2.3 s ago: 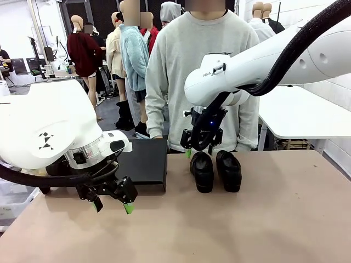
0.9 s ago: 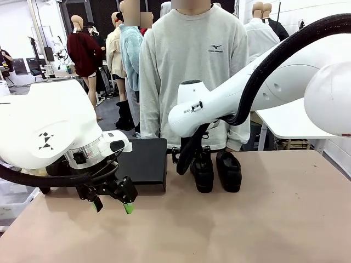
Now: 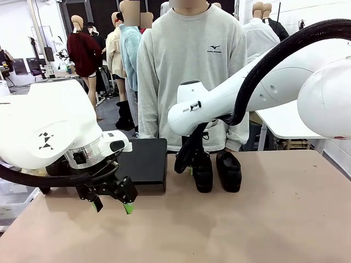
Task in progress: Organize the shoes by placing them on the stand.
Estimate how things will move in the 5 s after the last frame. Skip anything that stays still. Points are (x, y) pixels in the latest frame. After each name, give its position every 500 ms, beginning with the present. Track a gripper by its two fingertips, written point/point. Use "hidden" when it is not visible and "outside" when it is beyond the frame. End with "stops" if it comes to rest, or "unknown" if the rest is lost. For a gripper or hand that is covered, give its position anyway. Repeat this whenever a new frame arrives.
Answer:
black leather shoe: (202, 172) (198, 175) (189, 191) (189, 207) (188, 214) stops
robot's left gripper: (130, 211)/(102, 209) (130, 211)/(102, 209) (130, 211)/(102, 208) (130, 211)/(102, 208) (130, 211)/(102, 208) (130, 211)/(102, 208) (130, 211)/(102, 208) (130, 211)/(102, 208) (130, 211)/(102, 208) (146, 205)/(117, 204) (186, 203)/(157, 210)
robot's right gripper: (194, 174)/(193, 174) (190, 168)/(189, 168) (178, 187)/(177, 187) (177, 207)/(176, 207) (180, 218)/(174, 219) (187, 212)/(166, 214) (189, 204)/(160, 206) (185, 196)/(157, 199) (211, 181)/(182, 180) (250, 196)/(222, 192) (253, 197)/(224, 193)

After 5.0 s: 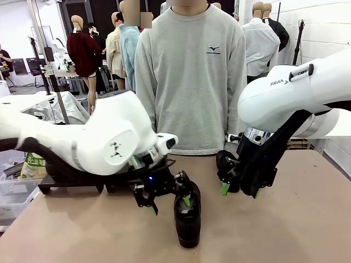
black leather shoe: (188, 214) (188, 214) (188, 214) (188, 214) (189, 214) (184, 208) (133, 151) (127, 149) (122, 148) stops
robot's left gripper: (186, 203)/(157, 210) (190, 215)/(161, 221) (192, 222)/(166, 224) (187, 223)/(173, 224) (179, 224)/(178, 224) (172, 216)/(171, 217) (123, 162)/(122, 162) (113, 163)/(112, 163) (111, 157)/(110, 158) stops

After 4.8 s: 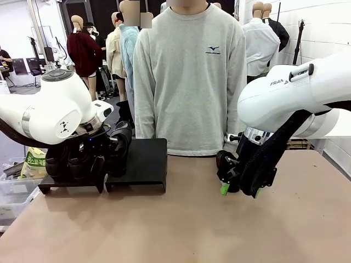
black leather shoe: (119, 149) (121, 150) (121, 156) (121, 158) (121, 158) (121, 158) (121, 158) (121, 158) (121, 158) hidden hidden
robot's left gripper: (108, 159)/(107, 159) (111, 160)/(110, 160) (110, 165)/(109, 165) (111, 165)/(108, 166) (116, 162)/(102, 164) (120, 155)/(97, 159) (120, 154)/(96, 158) (120, 154)/(96, 158) (126, 135)/(100, 139) (147, 194)/(115, 196) (146, 217)/(114, 216)

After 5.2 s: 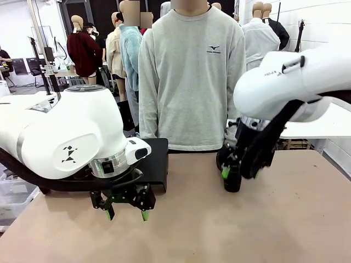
black leather shoe: (229, 171) (229, 171) (229, 171) (229, 171) (229, 171) (229, 172) (228, 172) (230, 165) (214, 192) (207, 208) (205, 211)
robot's right gripper: (252, 178)/(225, 176) (243, 153)/(219, 153) (230, 165)/(207, 164) (230, 170)/(207, 170) (226, 175)/(210, 175) (221, 176)/(217, 176) (219, 176)/(218, 176) (220, 171)/(218, 171) (201, 202)/(200, 202) (198, 215)/(197, 215) (204, 215)/(189, 214)

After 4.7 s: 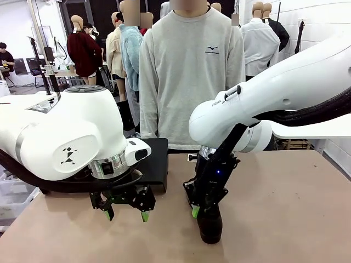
robot's left gripper: (145, 219)/(114, 217) (145, 219)/(114, 217) (145, 219)/(114, 217) (145, 219)/(114, 217) (145, 219)/(114, 217) (167, 211)/(135, 216) (195, 204)/(166, 216) (207, 206)/(180, 218) (208, 214)/(183, 224) (203, 220)/(190, 225) (198, 224)/(197, 224)
robot's right gripper: (200, 217)/(194, 216) (207, 210)/(186, 209) (210, 201)/(184, 198) (209, 199)/(182, 195) (238, 183)/(212, 179) (281, 191)/(255, 185) stops

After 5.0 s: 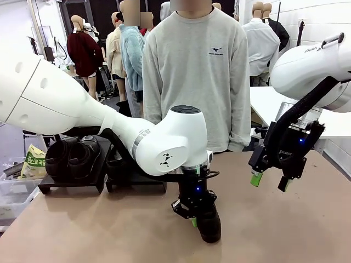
black leather shoe: (206, 211) (206, 214) (171, 180) (161, 166) (159, 156) (158, 147) (155, 145) (152, 146) (149, 147) (147, 148) (146, 150)
robot's left gripper: (198, 224)/(197, 224) (198, 226)/(196, 227) (164, 198)/(162, 199) (149, 180)/(148, 180) (149, 181)/(148, 182) (149, 162)/(148, 162) (140, 161)/(139, 161) (136, 161)/(135, 161) (139, 163)/(138, 163) stops

